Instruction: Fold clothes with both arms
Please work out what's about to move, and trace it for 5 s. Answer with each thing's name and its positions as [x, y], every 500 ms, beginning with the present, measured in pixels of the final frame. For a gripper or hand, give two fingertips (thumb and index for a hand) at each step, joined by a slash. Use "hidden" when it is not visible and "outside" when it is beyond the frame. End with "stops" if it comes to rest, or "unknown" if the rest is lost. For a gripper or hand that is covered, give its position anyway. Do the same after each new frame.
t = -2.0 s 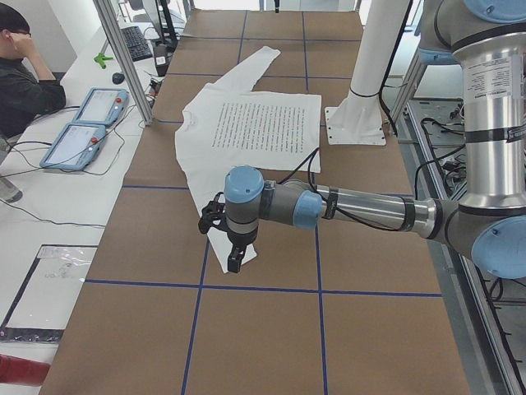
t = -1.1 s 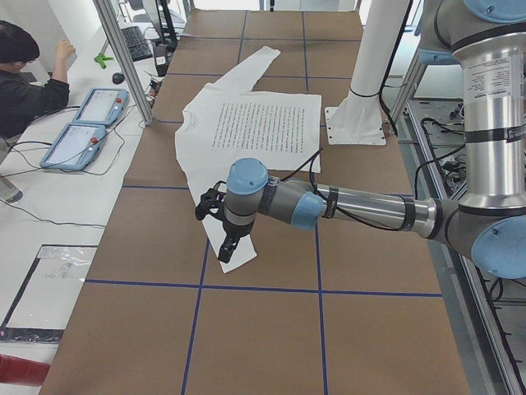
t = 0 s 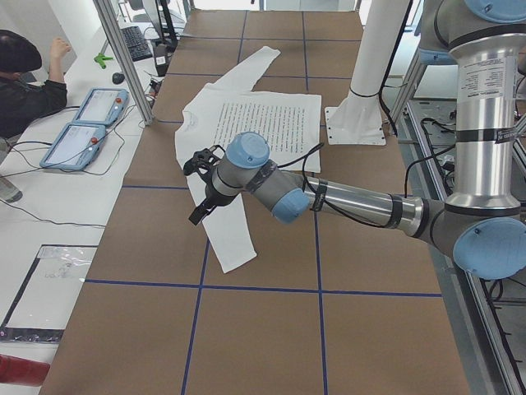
human hand on the left: [66, 49]/[71, 47] [67, 50]/[72, 49] [73, 58]/[79, 57] [80, 65]/[86, 66] [81, 61]/[88, 60] [80, 59]/[87, 57] [79, 58]/[87, 56] [78, 58]/[86, 56] [78, 58]/[85, 57] [61, 52]/[67, 50] [35, 43]/[41, 40]
human hand on the right: outside [35, 83]/[31, 83] [39, 75]/[34, 75] [42, 68]/[38, 66] [51, 70]/[46, 72] [58, 68]/[54, 72] [65, 64]/[62, 69] [67, 62]/[64, 67] [67, 61]/[63, 66] [62, 67]/[58, 72] [54, 76]/[50, 82]
robot's right gripper: [253, 6]/outside [254, 26]/[254, 18] [261, 41]/[262, 35] [262, 49]/[263, 42] [262, 51]/[263, 45] [264, 51]/[265, 46] [265, 52]/[266, 46] [265, 52]/[265, 49] [262, 49]/[262, 49] [249, 40]/[249, 40] [228, 46]/[228, 46]

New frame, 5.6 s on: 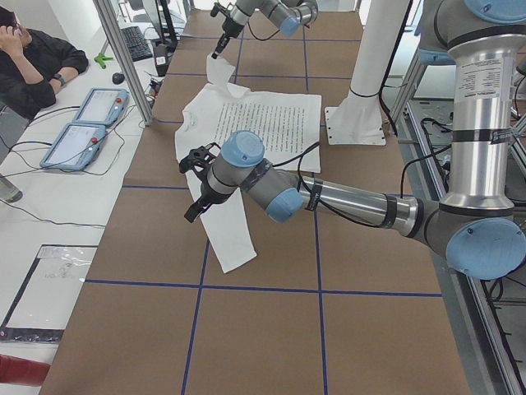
human hand on the left: [5, 32]/[10, 27] [4, 34]/[7, 29] [2, 35]/[5, 30] [2, 36]/[4, 31] outside outside outside outside [88, 70]/[95, 72] stops
human hand on the right: [44, 86]/[40, 93] [44, 87]/[41, 93] [44, 87]/[41, 94] [44, 87]/[41, 94] [44, 87]/[40, 94] [43, 88]/[39, 94] [43, 87]/[39, 93] [45, 83]/[40, 88] [48, 79]/[42, 84] [61, 75]/[59, 81] [74, 72]/[77, 78]
robot's left gripper: [192, 218]/[213, 200] [191, 218]/[212, 200] [191, 218]/[212, 199] [191, 218]/[212, 200] [190, 220]/[211, 202] [198, 228]/[218, 210] [215, 245]/[230, 224] [234, 257]/[247, 237] [244, 261]/[257, 243] [248, 258]/[254, 250] [249, 250]/[250, 249]
robot's right gripper: [214, 58]/[214, 58] [220, 110]/[220, 110] [228, 126]/[228, 126] [229, 131]/[229, 127] [221, 124]/[226, 113] [219, 90]/[221, 79] [231, 61]/[230, 52] stops

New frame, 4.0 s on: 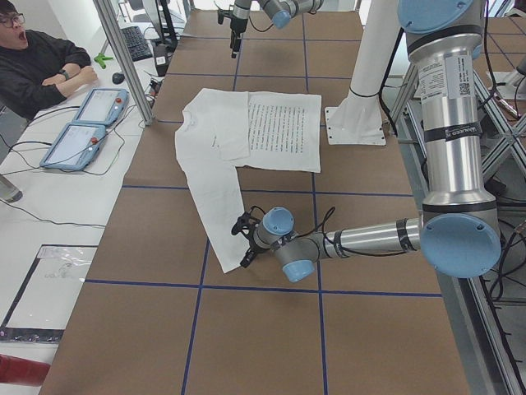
white long-sleeved shirt: [238, 149] [238, 147] [238, 146] [239, 143] [242, 137] [246, 132] stops
human hand on the right: [48, 79]/[42, 84] [61, 75]/[60, 81] [75, 71]/[77, 78] [83, 69]/[88, 76] stops
robot's left gripper: [244, 261]/[257, 243] [248, 258]/[254, 250] [249, 249]/[249, 248] [225, 205]/[225, 204] [203, 147]/[204, 146] [210, 97]/[210, 96] [226, 83]/[226, 82] [244, 85]/[244, 84] [244, 98]/[247, 85] [222, 115]/[231, 100] [207, 131]/[220, 117]
robot's right gripper: [234, 59]/[232, 50] [233, 59]/[232, 50] [233, 59]/[232, 50] [234, 59]/[232, 51] [234, 59]/[232, 51] [234, 60]/[232, 51] [234, 60]/[232, 51] [234, 60]/[233, 51] [237, 65]/[235, 56] [236, 80]/[235, 70] [231, 106]/[232, 94]

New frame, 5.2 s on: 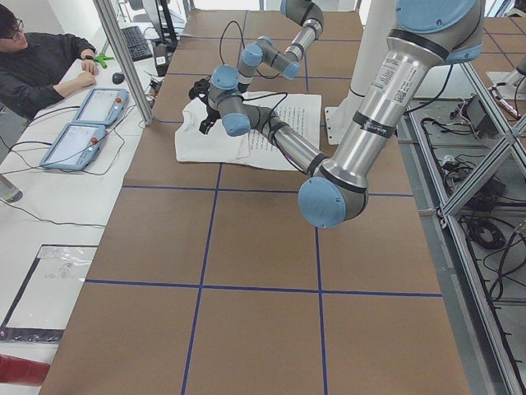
human hand on the left: [87, 74]/[95, 77] [87, 74]/[95, 77] [88, 74]/[95, 77] [87, 75]/[95, 78] [84, 73]/[92, 76] [76, 62]/[84, 66] [72, 57]/[81, 62] stops
human hand on the right: [84, 69]/[89, 77] [85, 69]/[90, 76] [86, 68]/[92, 76] [84, 69]/[89, 76] [80, 70]/[85, 76] [75, 72]/[81, 79] stops
robot's left gripper: [206, 132]/[220, 118] [206, 133]/[220, 118] [206, 133]/[220, 118] [206, 133]/[220, 118] [207, 132]/[220, 117] [207, 131]/[220, 116] [207, 131]/[220, 116] [208, 131]/[221, 115] [235, 138]/[244, 121] [276, 155]/[281, 137] [306, 170]/[307, 153]
robot's right gripper: [232, 111]/[233, 100] [233, 115]/[234, 106] [235, 116]/[236, 108] [235, 112]/[235, 112] [233, 103]/[233, 102] [233, 92]/[233, 92] [234, 90]/[234, 90] [236, 91]/[236, 82] [258, 86]/[259, 77] [286, 87]/[287, 79] [296, 89]/[296, 80]

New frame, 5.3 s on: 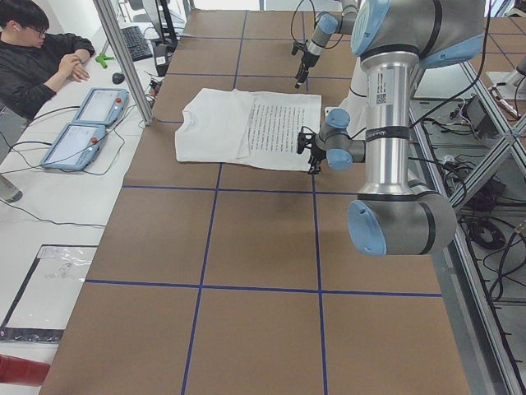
robot's left gripper: [309, 174]/[310, 163] [311, 174]/[311, 167] [314, 172]/[315, 165] [315, 172]/[315, 165] [314, 168]/[314, 168] [314, 161]/[314, 161] [314, 156]/[314, 156] stops
robot's right gripper: [296, 89]/[296, 81] [296, 89]/[297, 81] [297, 89]/[297, 81] [297, 89]/[297, 81] [297, 90]/[297, 81] [304, 95]/[305, 87] [311, 100]/[311, 92] [313, 101]/[313, 94] [315, 101]/[315, 95] [315, 101]/[315, 95] [315, 96]/[315, 95]

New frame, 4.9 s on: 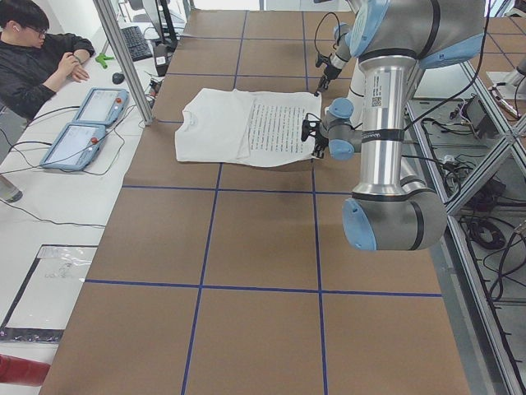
white long-sleeved shirt: [248, 128] [248, 124] [249, 124] [250, 124] [245, 126] [240, 127] [237, 128] stops
robot's left gripper: [313, 155]/[314, 154] [319, 138]/[319, 137] [323, 104]/[323, 103] [286, 104]/[286, 104] [252, 110]/[252, 109] [223, 129]/[223, 128] [209, 148]/[209, 148] [212, 157]/[212, 157] [214, 157]/[214, 157] [221, 154]/[228, 141] [251, 160]/[256, 144]
robot's right gripper: [315, 97]/[315, 97] [312, 82]/[312, 82] [316, 54]/[316, 54] [291, 46]/[291, 46] [252, 50]/[252, 50] [227, 61]/[227, 60] [219, 77]/[219, 76] [225, 85]/[225, 84] [226, 86]/[226, 85] [224, 84]/[226, 74] [225, 82]/[227, 71]

